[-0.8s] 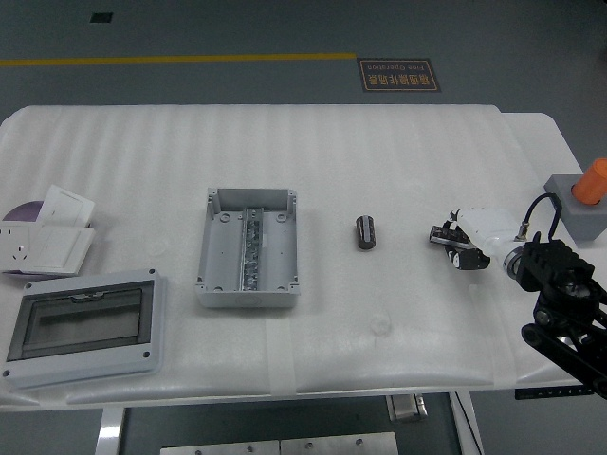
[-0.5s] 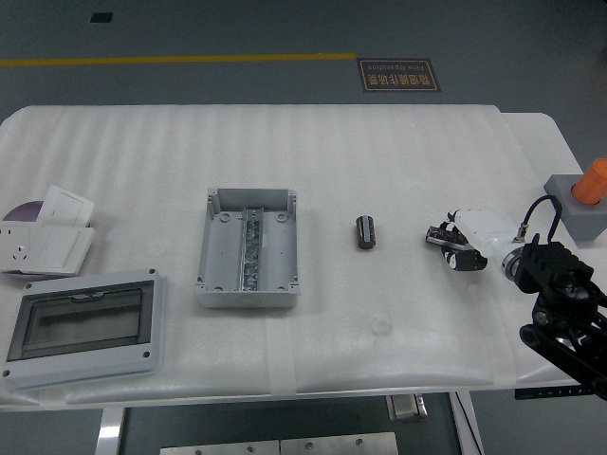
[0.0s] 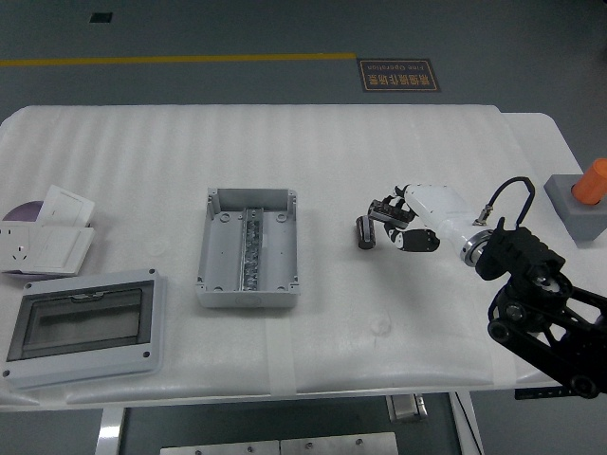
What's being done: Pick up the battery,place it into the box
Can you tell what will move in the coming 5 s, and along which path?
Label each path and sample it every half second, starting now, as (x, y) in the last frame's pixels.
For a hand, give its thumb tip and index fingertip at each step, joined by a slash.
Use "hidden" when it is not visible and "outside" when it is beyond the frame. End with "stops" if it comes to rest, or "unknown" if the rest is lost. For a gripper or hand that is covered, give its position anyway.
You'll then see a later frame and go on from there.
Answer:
black cylindrical battery: (390, 214) (287, 210) (278, 236) (276, 259) (276, 260) stops
black cylindrical battery: (365, 232) (365, 232) (365, 232) (365, 232) (365, 232) (365, 232) (365, 232) (364, 233) (315, 214) (275, 233) (240, 227)
right robot hand: (388, 226)/(384, 201) (286, 224)/(282, 195) (286, 227)/(280, 186) (304, 227)/(298, 177) (363, 243)/(356, 200) (366, 256)/(361, 207) (365, 251)/(362, 212) (365, 249)/(361, 215) (317, 234)/(310, 194) (284, 246)/(270, 189) (312, 222)/(308, 165)

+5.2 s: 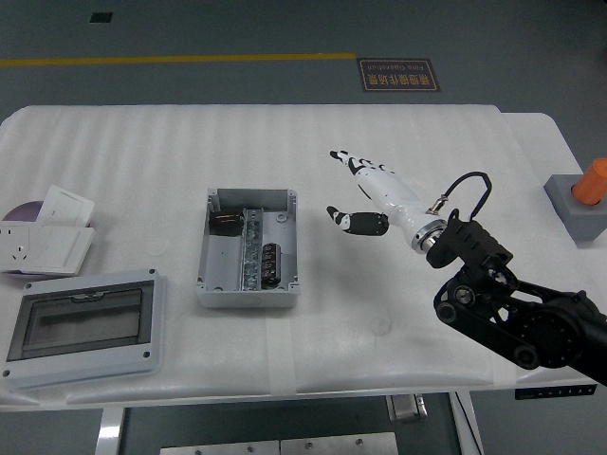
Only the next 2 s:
black cylindrical battery: (226, 221) (225, 233) (223, 244) stops
right robot hand: (329, 209)/(331, 153) (424, 182)/(443, 132) (467, 175)/(496, 128) (475, 166)/(509, 120) (483, 159)/(519, 115)

